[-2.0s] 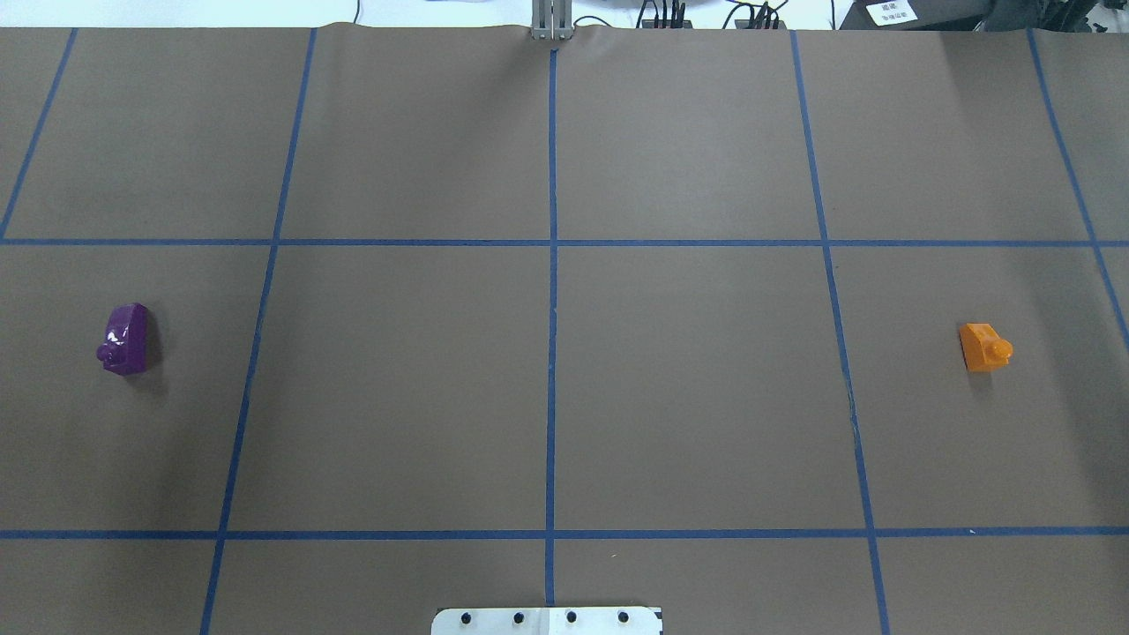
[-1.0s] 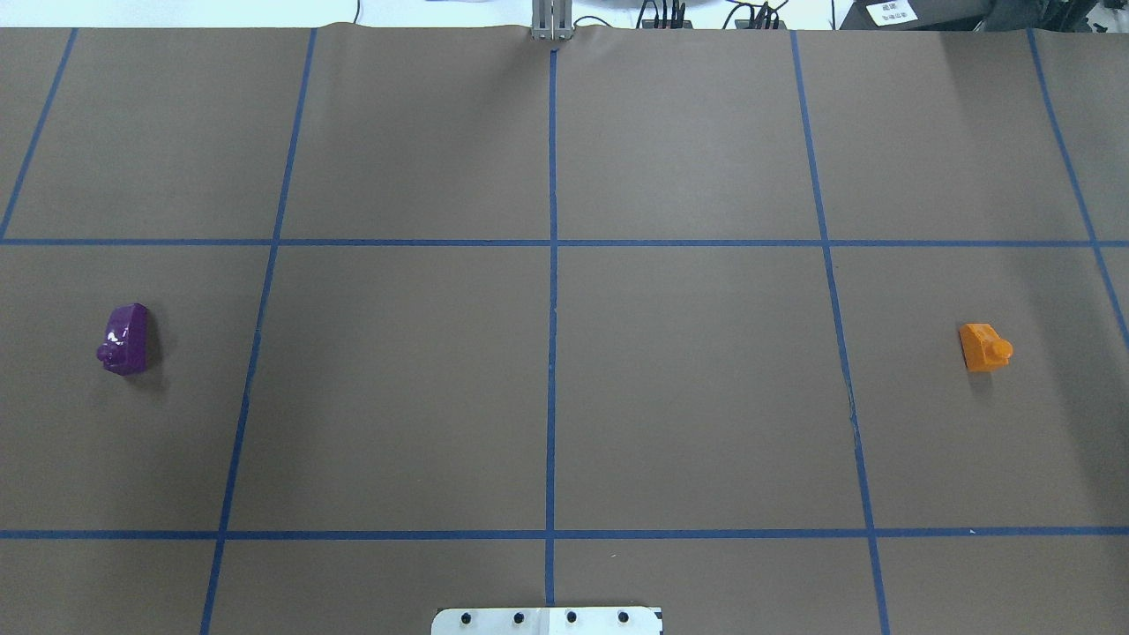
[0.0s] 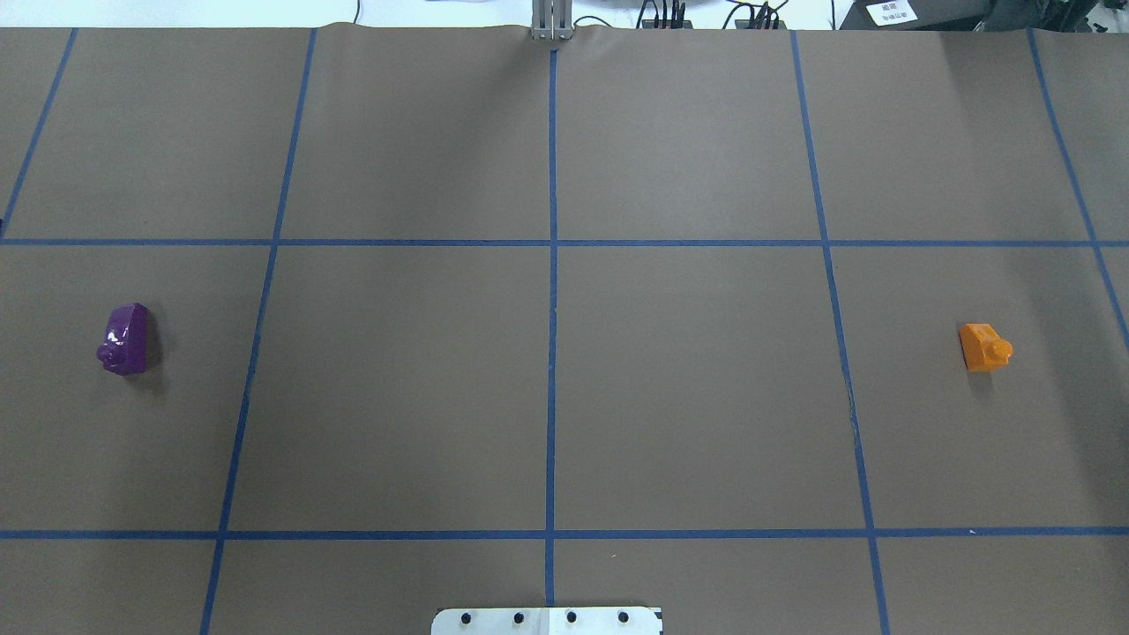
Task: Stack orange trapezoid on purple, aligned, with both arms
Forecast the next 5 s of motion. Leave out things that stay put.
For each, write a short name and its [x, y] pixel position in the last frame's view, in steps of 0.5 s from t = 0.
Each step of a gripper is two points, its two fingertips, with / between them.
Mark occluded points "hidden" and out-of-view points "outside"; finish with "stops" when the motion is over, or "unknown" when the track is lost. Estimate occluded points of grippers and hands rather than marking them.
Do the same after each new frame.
purple trapezoid block: [124, 340] [124, 340] [124, 340] [124, 340] [131, 341] [145, 338] [255, 305] [387, 282] [512, 262] [543, 277] [554, 283]
robot's left gripper: outside outside/[75, 290] [45, 324]/[117, 316] [87, 334]/[153, 328] [111, 339]/[145, 336] [132, 339]/[157, 337] [245, 287]/[271, 288] [407, 255]/[431, 261] [500, 253]/[524, 260] [533, 268]/[555, 275] [545, 273]/[568, 283]

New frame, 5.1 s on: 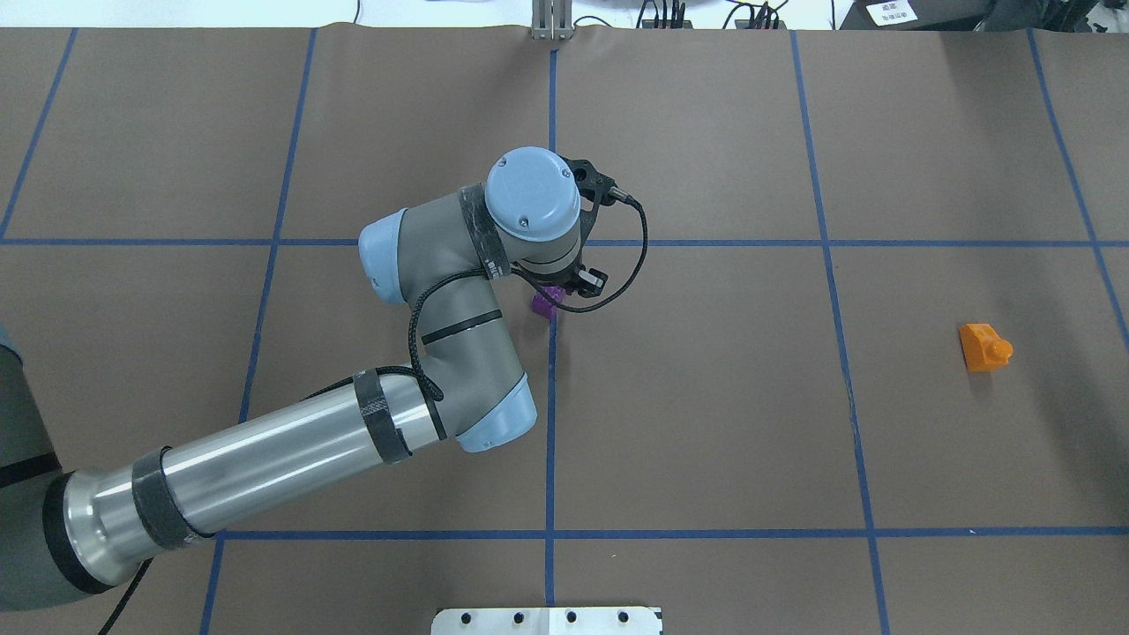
orange trapezoid block: [984, 347] [984, 347] [984, 347] [984, 347] [984, 347] [984, 347] [984, 346] [971, 334] [903, 283] [781, 259] [655, 262]
robot's left gripper: [546, 273]/[569, 284] [533, 263]/[586, 289] [515, 224]/[575, 250] [451, 188]/[521, 212] [365, 179]/[436, 203] [342, 180]/[413, 205] [330, 187]/[401, 211] [324, 193]/[394, 218] [283, 187]/[352, 215] [142, 143]/[209, 180] [50, 139]/[115, 179]
robot's right gripper: outside outside [1096, 217]/outside [1025, 275]/[1094, 276] [976, 325]/[1043, 322] [958, 351]/[1020, 347] [958, 355]/[1012, 352] [968, 348]/[991, 347] [934, 298]/[959, 299] [762, 258]/[787, 264] [580, 270]/[604, 280]

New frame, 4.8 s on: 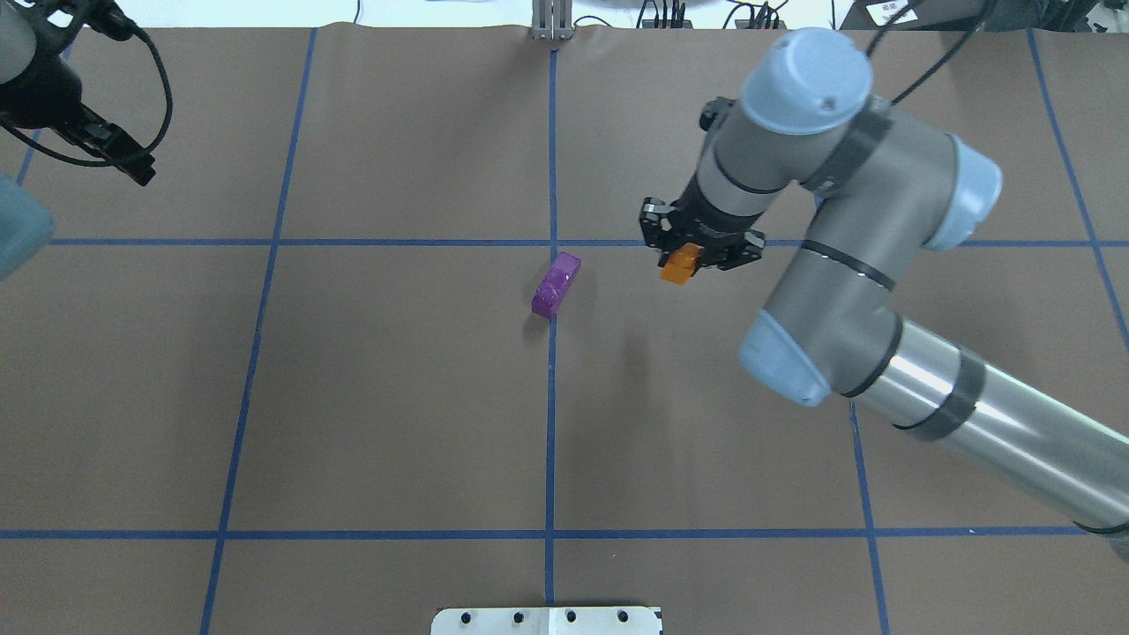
orange trapezoid block: [684, 259] [617, 267] [551, 274] [540, 275] [539, 274] [538, 274] [540, 276] [543, 281] stops
robot's left gripper: [73, 138]/[138, 178] [44, 143]/[108, 182] [46, 145]/[110, 185] stops
robot's right gripper: [645, 262]/[670, 270] [538, 276]/[561, 287] [532, 275]/[553, 288] [535, 273]/[555, 286] [532, 271]/[551, 284] [526, 271]/[546, 285] [537, 274]/[556, 288] [539, 283]/[559, 295] stops

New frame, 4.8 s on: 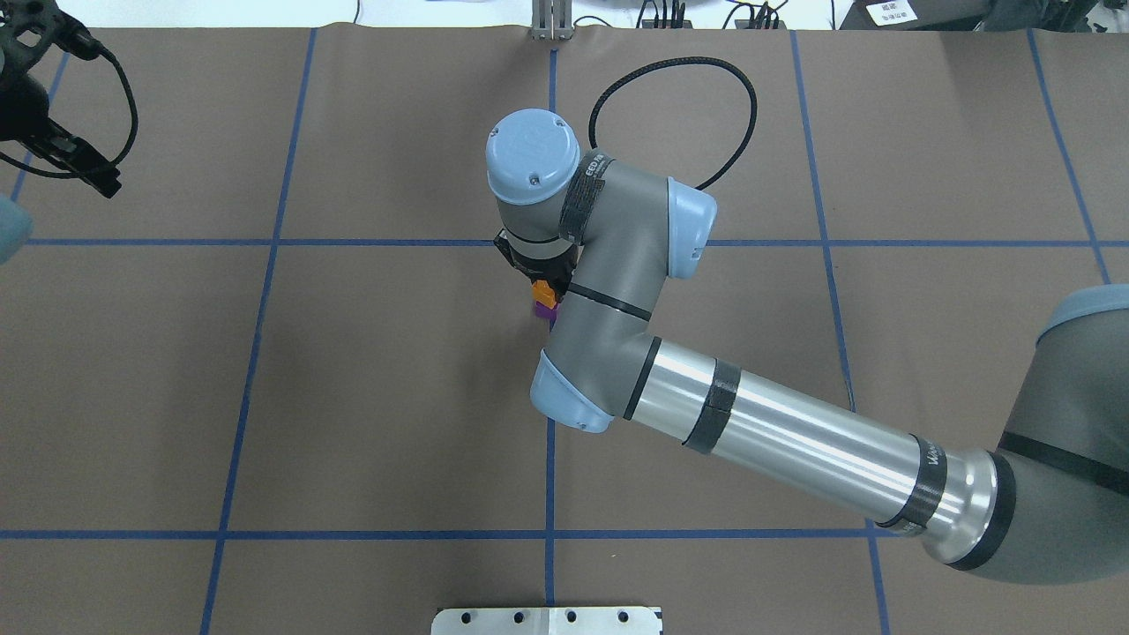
robot's left gripper: [50, 151]/[112, 190] [49, 152]/[112, 190] [49, 153]/[111, 190] [49, 154]/[111, 191] [50, 154]/[112, 191] [50, 154]/[112, 191] [48, 152]/[110, 190] outside/[10, 188] outside outside outside
robot's right gripper: [542, 282]/[562, 295] [541, 285]/[562, 296] [539, 285]/[560, 295] [535, 285]/[556, 295] [532, 289]/[553, 298] [527, 289]/[555, 300] [511, 253]/[571, 280] [629, 206]/[694, 225] [864, 188]/[933, 190] [1068, 195]/outside outside

